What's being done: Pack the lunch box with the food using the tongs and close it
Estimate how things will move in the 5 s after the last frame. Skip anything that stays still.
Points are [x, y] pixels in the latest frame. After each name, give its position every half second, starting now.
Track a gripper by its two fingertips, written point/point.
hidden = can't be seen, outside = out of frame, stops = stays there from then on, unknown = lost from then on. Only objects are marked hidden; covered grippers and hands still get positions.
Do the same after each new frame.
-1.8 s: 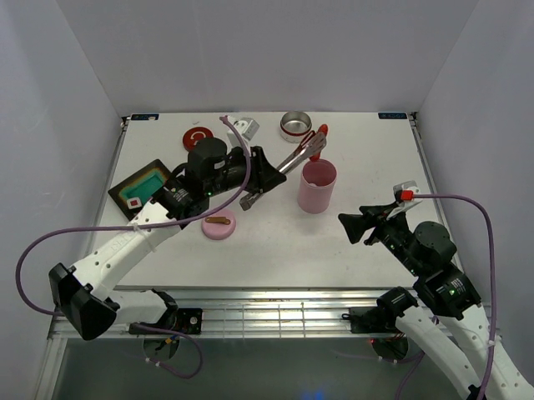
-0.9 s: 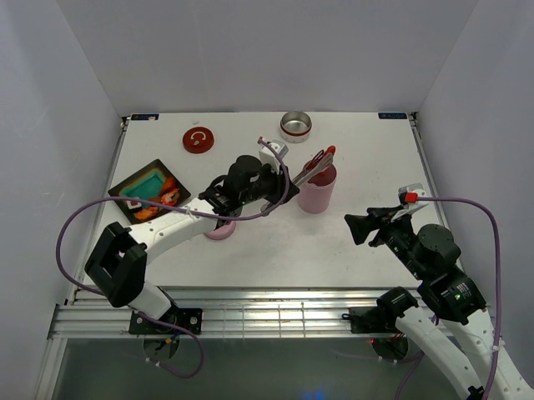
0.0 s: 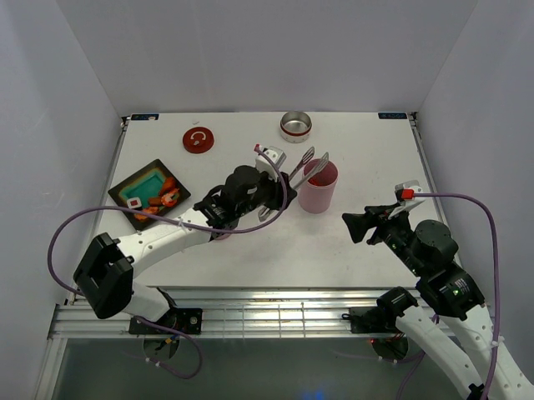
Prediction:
metal tongs: [295, 184] [225, 177] [164, 177] [143, 200] [137, 207] [135, 213] [138, 216] stops
robot's left gripper: [285, 187]/[297, 193] [256, 161]/[270, 164] [160, 183]/[174, 178] [135, 216]/[148, 205] [132, 223]/[145, 210] [129, 223]/[142, 210] [137, 226]/[149, 213] [141, 230]/[152, 218] stops
robot's right gripper: [343, 214]/[364, 207] [336, 218]/[356, 211] [323, 232]/[340, 221] [321, 238]/[335, 224] [319, 243]/[332, 227] stops

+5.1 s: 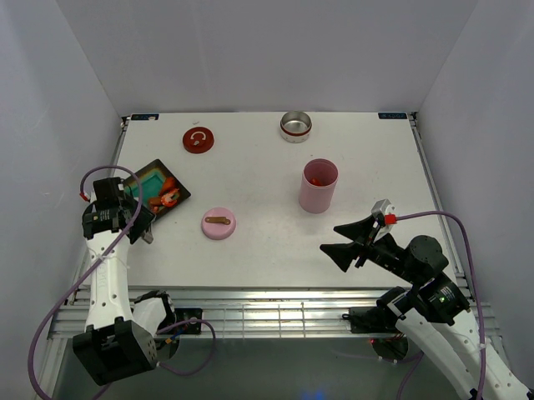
metal tongs: [138, 217] [139, 217] [141, 217] [135, 204] [130, 193] [131, 194] [132, 196] [133, 199] [136, 204] [137, 206] [133, 199]
robot's left gripper: [141, 232]/[151, 219] [143, 235]/[153, 222] [143, 228]/[153, 216] [135, 210]/[144, 199] [131, 208]/[143, 195] [127, 208]/[140, 196] [130, 210]/[143, 199] [132, 211]/[143, 202] [134, 214]/[146, 205] [136, 214]/[146, 207] [134, 208]/[143, 201]

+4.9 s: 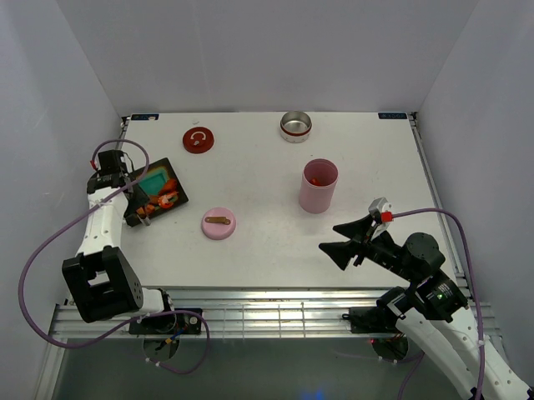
metal tongs: [134, 201] [131, 188] [153, 160] [211, 125] [260, 113] [269, 122] [278, 131] [284, 138] [287, 128] [256, 133] [189, 163]
sushi roll piece: hidden hidden hidden [222, 117] [271, 105] [280, 112] [289, 119] [295, 124] stops
robot's left gripper: [135, 211]/[144, 205] [134, 201]/[143, 195] [143, 170]/[152, 164] [209, 127]/[218, 123] [266, 119]/[275, 118] [283, 125]/[292, 125] [281, 133]/[289, 133] [280, 140]/[289, 141] [279, 137]/[291, 138] [274, 116]/[287, 117] [193, 149]/[207, 145]
robot's right gripper: [319, 243]/[332, 227] [319, 241]/[333, 226] [319, 241]/[333, 225] [323, 236]/[340, 223] [327, 236]/[344, 225] [327, 236]/[344, 226] [327, 236]/[345, 226] [327, 236]/[344, 226] [326, 235]/[343, 225] [326, 235]/[343, 225] [323, 239]/[339, 227]

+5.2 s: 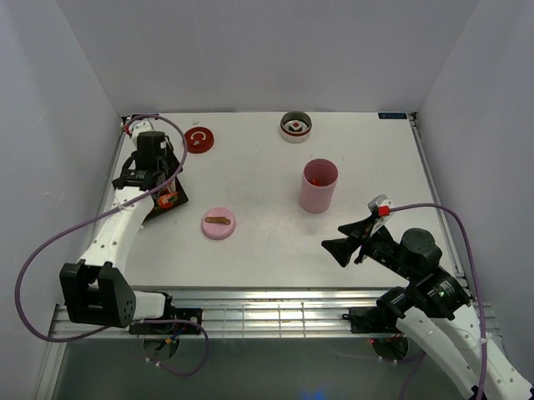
metal tongs: [166, 173] [155, 196] [149, 208] [149, 209] [150, 206] [158, 209] [161, 209] [164, 207] [168, 201] [176, 201] [179, 208]
robot's left gripper: [162, 170]/[175, 164] [150, 204]/[164, 196] [144, 217]/[155, 208] [146, 217]/[158, 209] [149, 214]/[161, 207] [154, 218]/[166, 210] [157, 215]/[167, 208] [159, 215]/[170, 208] [158, 206]/[169, 201] [178, 203]/[189, 201] [181, 211]/[191, 211]
robot's right gripper: [322, 241]/[337, 228] [321, 248]/[334, 232] [320, 252]/[332, 234] stops

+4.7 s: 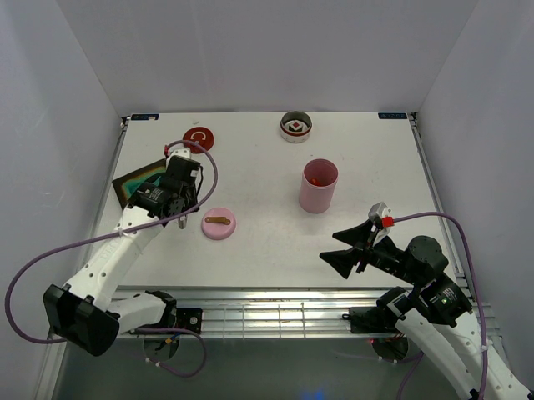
metal tongs: [179, 204] [179, 210] [180, 214] [181, 217] [181, 219] [182, 216] [183, 212] [191, 193] [240, 144] [284, 109] [278, 110]
orange toy shrimp: hidden hidden hidden [173, 198] [173, 198] hidden hidden hidden hidden [312, 74] [298, 85]
robot's left gripper: [181, 204]/[191, 203] [177, 212]/[188, 212] [177, 217]/[189, 218] [180, 218]/[191, 220] [182, 219]/[192, 221] [181, 221]/[190, 223] [182, 219]/[189, 220] [188, 198]/[194, 199] [250, 120]/[255, 121] [283, 117]/[288, 118] [264, 119]/[268, 119]
robot's right gripper: [320, 253]/[332, 235] [320, 253]/[332, 235] [320, 253]/[332, 235] [320, 253]/[331, 235] [320, 253]/[331, 235] [320, 253]/[331, 235] [319, 253]/[331, 235] [320, 253]/[332, 235] [321, 247]/[335, 231] [326, 239]/[344, 227] [327, 237]/[345, 227]

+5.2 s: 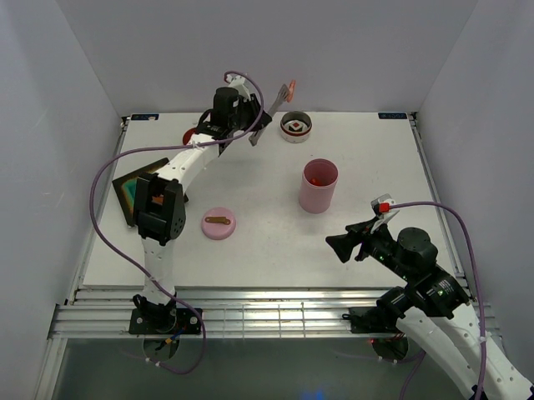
metal tongs: [270, 114] [278, 131] [277, 133] [277, 135] [262, 135] [225, 135] [199, 146] [180, 166] [162, 186] [156, 192] [161, 188]
orange toy shrimp: [290, 91] [300, 112] [301, 118] [301, 124] stops
robot's left gripper: [267, 120]/[271, 119] [275, 135]/[279, 135] [275, 140]/[279, 139] [275, 144]/[280, 143] [268, 138]/[275, 137] [240, 115]/[249, 114] [174, 179]/[185, 177] [169, 194]/[181, 193] [149, 204]/[161, 200] [155, 200]/[169, 196] [156, 194]/[170, 191]
robot's right gripper: [327, 237]/[345, 227] [326, 237]/[344, 227] [325, 237]/[344, 227] [325, 237]/[344, 227] [325, 237]/[343, 227] [324, 238]/[342, 227] [320, 244]/[335, 229] [319, 252]/[331, 233] stops

